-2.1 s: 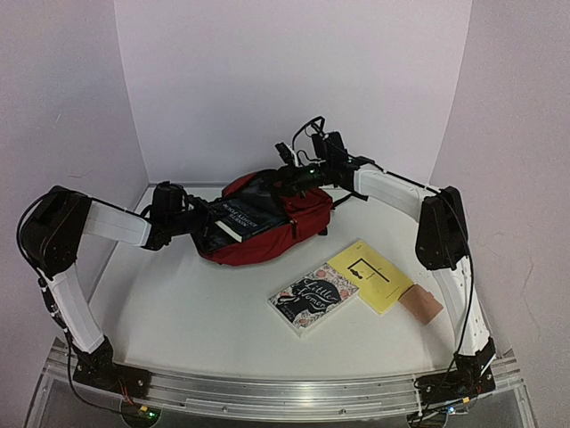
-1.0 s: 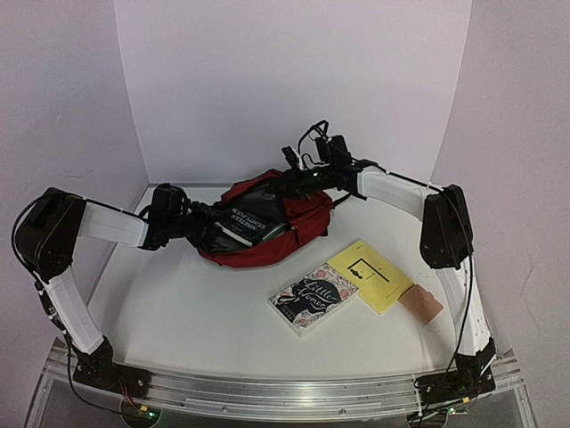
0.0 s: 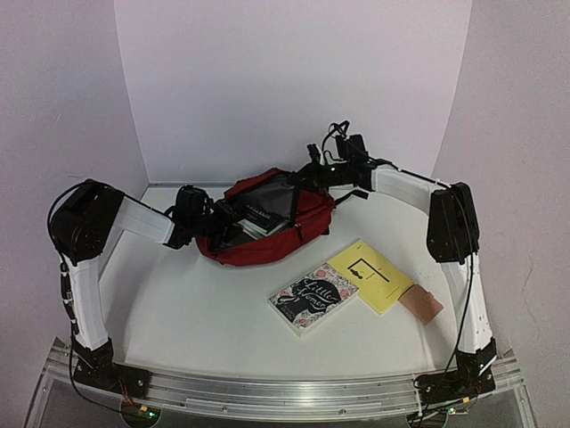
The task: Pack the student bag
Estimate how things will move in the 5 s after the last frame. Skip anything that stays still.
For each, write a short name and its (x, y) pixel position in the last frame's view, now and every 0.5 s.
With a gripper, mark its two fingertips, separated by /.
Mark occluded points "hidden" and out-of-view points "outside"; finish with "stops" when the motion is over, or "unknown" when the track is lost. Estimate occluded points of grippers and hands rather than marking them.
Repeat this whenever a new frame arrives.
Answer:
floral Little Women book: (313, 299) (314, 299) (315, 299) (316, 299) (315, 297) (301, 298) (300, 292) (301, 282) (299, 286) (297, 290) (289, 253)
left gripper: (246, 211)/(240, 232) (253, 211)/(244, 229) (267, 243)/(257, 259) (282, 275)/(269, 288) (292, 295)/(278, 305) (280, 286)/(265, 294) (282, 280)/(270, 285) (288, 251)/(283, 261) (292, 261)/(286, 269) (295, 272)/(289, 277) (281, 236)/(275, 242)
right gripper: (289, 177)/(292, 183) (309, 199)/(318, 211) (320, 229)/(331, 237) (330, 258)/(345, 263) (337, 281)/(354, 283) (333, 299)/(341, 300) (334, 287)/(340, 287) (333, 273)/(338, 272) (330, 266)/(336, 267) (328, 260)/(333, 262) (332, 207)/(337, 210)

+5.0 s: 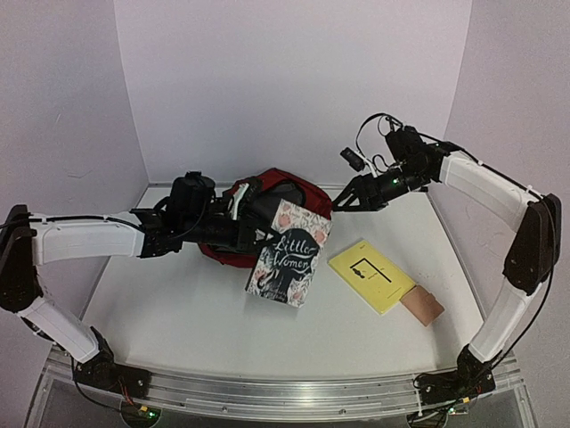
floral Little Women book: (289, 253) (290, 218) (288, 212) (290, 219) (308, 265) (318, 292) (317, 296) (317, 296) (317, 297) (299, 284) (244, 231)
left gripper: (281, 236)/(275, 242) (273, 204)/(268, 210) (267, 199)/(262, 206) (271, 202)/(265, 211) (271, 228)/(265, 236) (277, 256)/(272, 261) (287, 276)/(281, 276) (292, 288)/(286, 285) (295, 291)/(288, 289) (278, 278)/(273, 277) (230, 229)/(225, 234)
right gripper: (332, 207)/(337, 210) (314, 212)/(322, 221) (305, 218)/(312, 222) (307, 229)/(314, 232) (331, 275)/(336, 275) (342, 301)/(348, 299) (343, 302)/(348, 299) (343, 302)/(348, 300) (342, 303)/(347, 300) (330, 255)/(336, 270) (306, 204)/(311, 213)

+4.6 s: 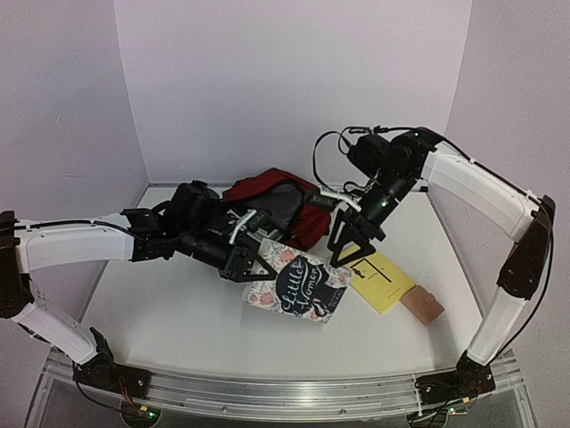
floral Little Women book: (297, 282) (236, 223) (206, 205) (205, 216) (205, 227) (206, 231) (215, 232) (234, 236) (239, 228) (245, 218) (255, 215)
left gripper: (276, 276)/(271, 276) (223, 222)/(219, 227) (197, 207)/(193, 214) (196, 218)/(192, 226) (195, 229)/(192, 237) (197, 232)/(193, 240) (205, 234)/(201, 242) (221, 238)/(215, 247) (224, 229)/(220, 244) (229, 219)/(226, 239) (244, 212)/(239, 231)
right gripper: (329, 248)/(334, 266) (303, 197)/(308, 205) (286, 179)/(295, 185) (285, 188)/(294, 194) (284, 196)/(293, 203) (285, 200)/(292, 206) (283, 196)/(288, 200) (277, 180)/(281, 183) (277, 176)/(280, 179) stops

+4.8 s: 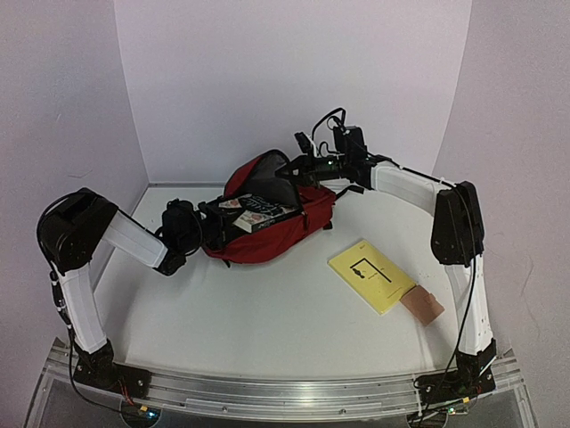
floral Little Women book: (255, 214) (257, 217) (259, 220) (264, 220) (270, 218) (272, 217) (272, 218) (269, 219) (267, 218) stops
yellow book: (371, 276) (371, 276) (371, 276) (371, 276) (371, 276) (371, 276) (371, 276) (371, 276) (368, 276) (363, 277) (358, 278)
left gripper: (244, 210)/(239, 229) (244, 216)/(241, 235) (244, 223)/(243, 241) (248, 221)/(244, 237) (253, 215)/(246, 231) (258, 216)/(250, 231) (257, 211)/(246, 229) (252, 200)/(241, 218) (270, 218)/(261, 227) (301, 252)/(291, 249) (331, 287)/(322, 270)
right gripper: (274, 173)/(278, 176) (275, 175)/(278, 177) (275, 176)/(279, 179) (275, 178)/(279, 180) (277, 178)/(280, 181) (281, 175)/(285, 178) (297, 185)/(302, 191) (311, 191)/(324, 203) (328, 213)/(345, 225) (349, 246)/(366, 254) (370, 279)/(387, 282)

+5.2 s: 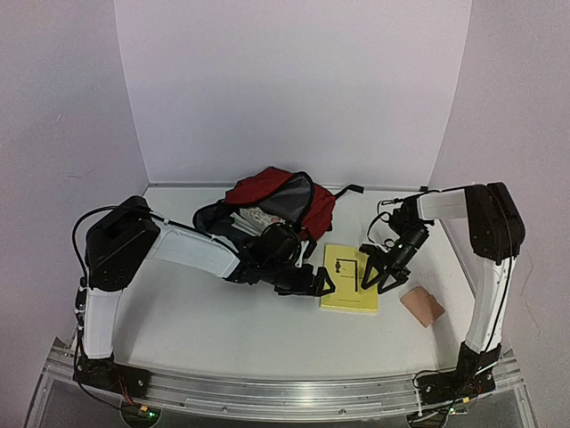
yellow book: (350, 279) (348, 279) (347, 278) (340, 274) (334, 269) (328, 264) (321, 259) (315, 255) (317, 248) (317, 259) (320, 271)
left gripper: (335, 290)/(325, 276) (327, 288)/(320, 275) (319, 285)/(315, 275) (316, 283)/(311, 274) (312, 280)/(308, 272) (309, 277)/(304, 271) (306, 274)/(301, 270) (303, 271)/(297, 269) (305, 265)/(299, 264) (295, 272)/(290, 269) (285, 279)/(279, 275)
right gripper: (363, 287)/(379, 292) (362, 288)/(377, 295) (361, 290)/(374, 297) (353, 286)/(367, 293) (345, 281)/(360, 289) (337, 277)/(352, 285) (330, 272)/(345, 281) (322, 268)/(337, 277) (320, 264)/(335, 276) (361, 218)/(371, 233) (368, 224)/(373, 234)

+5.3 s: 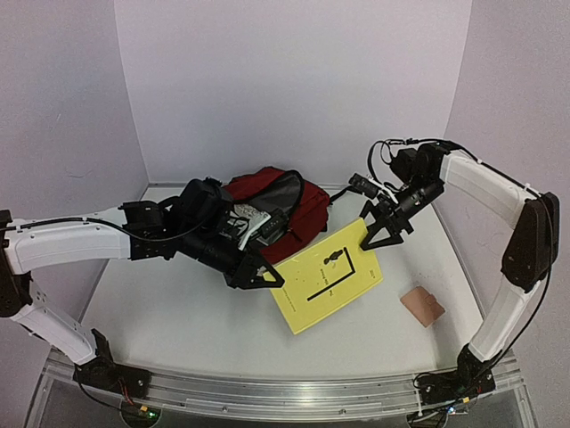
red backpack: (262, 218) (262, 218) (262, 218) (262, 218) (262, 218) (262, 218) (262, 218) (262, 218) (270, 221) (280, 229) (281, 231)
floral Little Women book: (257, 214) (257, 214) (257, 214) (257, 214) hidden hidden (259, 217) (259, 217) (269, 222) (280, 229) (281, 232)
yellow book: (322, 276) (322, 271) (315, 250) (308, 231) (301, 229) (265, 216) (217, 217) (202, 224) (215, 238) (238, 247) (220, 232)
left gripper: (283, 284)/(278, 279) (281, 275)/(276, 273) (275, 261)/(270, 261) (270, 247)/(264, 249) (269, 244)/(263, 246) (246, 230)/(241, 234) (211, 228)/(206, 234) (199, 236)/(194, 242) (209, 248)/(204, 254) (227, 256)/(221, 263) (209, 244)/(204, 250)
right gripper: (362, 247)/(360, 218) (350, 247)/(356, 238) (343, 226)/(349, 222) (336, 208)/(343, 207) (334, 208)/(346, 216) (330, 197)/(343, 207) (311, 177)/(327, 183) (282, 203)/(290, 207) (308, 201)/(314, 205) (311, 195)/(317, 200) (291, 196)/(296, 200)

